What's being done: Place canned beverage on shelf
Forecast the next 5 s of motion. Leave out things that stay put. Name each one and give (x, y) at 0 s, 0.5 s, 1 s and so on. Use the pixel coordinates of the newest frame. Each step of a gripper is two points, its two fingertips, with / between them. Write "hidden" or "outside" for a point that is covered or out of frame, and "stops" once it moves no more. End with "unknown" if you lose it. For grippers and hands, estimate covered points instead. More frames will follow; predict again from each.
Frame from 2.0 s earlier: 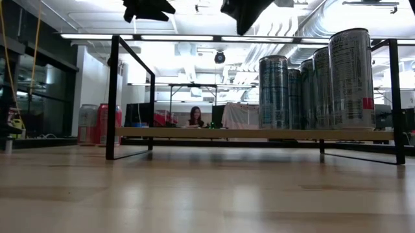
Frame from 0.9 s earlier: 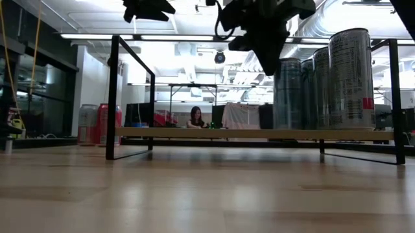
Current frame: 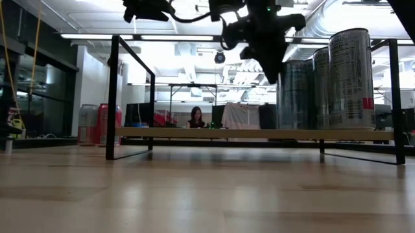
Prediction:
robot's left gripper: (169, 19)/(173, 13) (169, 18)/(173, 12) outside outside outside outside outside outside outside outside outside
robot's right gripper: (274, 84)/(274, 84) (259, 69)/(259, 69) (251, 27)/(251, 27) outside outside outside outside (242, 2)/(242, 2) (242, 2)/(242, 2) (244, 8)/(244, 8) (249, 19)/(249, 19)

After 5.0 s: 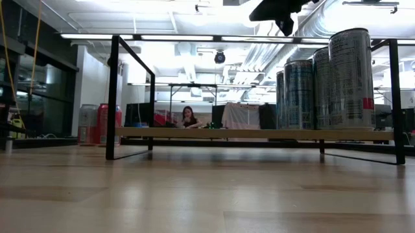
robot's left gripper: outside outside outside outside outside outside outside outside outside outside (169, 12)/(170, 2)
robot's right gripper: (249, 19)/(249, 19) (249, 19)/(249, 19) (251, 26)/(251, 26) (256, 33)/(256, 33) (257, 35)/(257, 35) (258, 35)/(258, 35) (258, 35)/(258, 35) (258, 35)/(258, 35) (258, 37)/(258, 37) (253, 30)/(253, 30) outside

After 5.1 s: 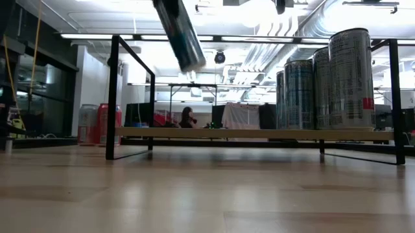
blue and silver slim can: (180, 32) (188, 79) (194, 86) stops
robot's left gripper: (175, 27)/(175, 19) (186, 67)/(183, 62) (190, 73)/(190, 68) (190, 73)/(190, 66) (188, 54)/(188, 42) outside outside outside (157, 1)/outside (167, 25)/(167, 23) (164, 57)/(164, 57)
robot's right gripper: outside outside outside outside outside outside outside outside outside (246, 3)/(246, 3) (247, 5)/(247, 5)

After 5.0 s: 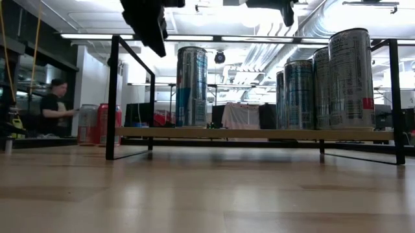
blue and silver slim can: (191, 87) (200, 87) (217, 88) (233, 89) (243, 89) (240, 87) (236, 85) (236, 85) (237, 85) (239, 86) (244, 87)
robot's left gripper: (164, 57)/(164, 57) (182, 80)/(182, 80) (221, 84)/(221, 84) (192, 45)/(192, 45) outside outside (171, 4)/(171, 4) outside (194, 13)/(194, 13) (214, 69)/(214, 69) (228, 68)/(228, 68)
robot's right gripper: (247, 5)/(247, 5) (247, 6)/(247, 6) (247, 6)/(247, 6) (246, 32)/(246, 32) (251, 71)/(251, 71) (250, 68)/(250, 68) (256, 60)/(256, 60) (254, 12)/(254, 12) (269, 2)/(269, 2) (272, 11)/(272, 11) (272, 12)/(272, 12)

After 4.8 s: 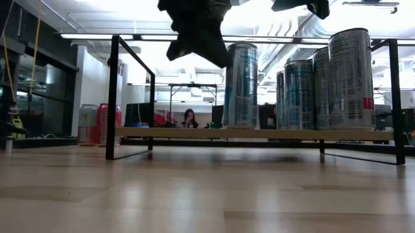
blue and silver slim can: (241, 86) (247, 88) (253, 90) (276, 88) (288, 87) (289, 87) (296, 87) (305, 88) (311, 89) stops
robot's left gripper: (224, 67)/(224, 67) (229, 70)/(229, 70) (231, 77)/(231, 77) (255, 76)/(255, 76) (253, 77)/(253, 77) (260, 75)/(260, 75) (278, 65)/(278, 65) (289, 73)/(289, 73) (288, 76)/(288, 76) (228, 18)/(228, 18) outside
robot's right gripper: (272, 12)/(272, 12) (272, 12)/(272, 12) (273, 12)/(273, 12) (273, 14)/(273, 14) (273, 14)/(273, 14) (274, 15)/(274, 15) (273, 15)/(273, 15) (273, 14)/(273, 14) (273, 14)/(273, 14) outside outside

